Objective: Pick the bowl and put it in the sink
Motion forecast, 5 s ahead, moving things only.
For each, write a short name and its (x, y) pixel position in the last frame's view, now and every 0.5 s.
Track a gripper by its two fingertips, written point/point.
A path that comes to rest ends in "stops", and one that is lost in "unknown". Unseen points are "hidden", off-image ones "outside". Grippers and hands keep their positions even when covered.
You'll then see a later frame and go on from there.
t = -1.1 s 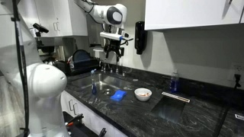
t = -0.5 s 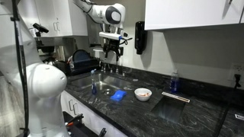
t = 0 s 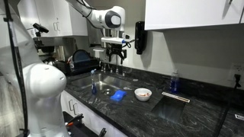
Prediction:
gripper: (122, 64)/(111, 62) (127, 72)/(116, 70) (128, 77)/(117, 75) (128, 77)/(117, 75) (125, 81)/(114, 78) (125, 84)/(114, 81) (131, 83)/(120, 82) (136, 87)/(125, 85) (138, 89)/(127, 87) (139, 92)/(129, 89) (137, 95)/(133, 93)

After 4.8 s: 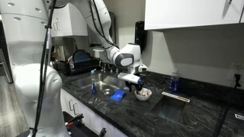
white bowl with food scraps: (143, 94) (143, 94) (138, 91) (123, 86) (107, 78) (106, 79) (105, 81) (108, 89) (109, 91) (107, 93) (106, 94)
gripper: (138, 94)/(131, 92) (137, 93)/(135, 93) (134, 89)/(133, 89) (116, 85)/(115, 85) (102, 77)/(101, 77) (99, 77)/(98, 77) (100, 80)/(99, 80) (102, 88)/(101, 88) (104, 90)/(103, 90) (102, 93)/(101, 93) (103, 95)/(102, 95)

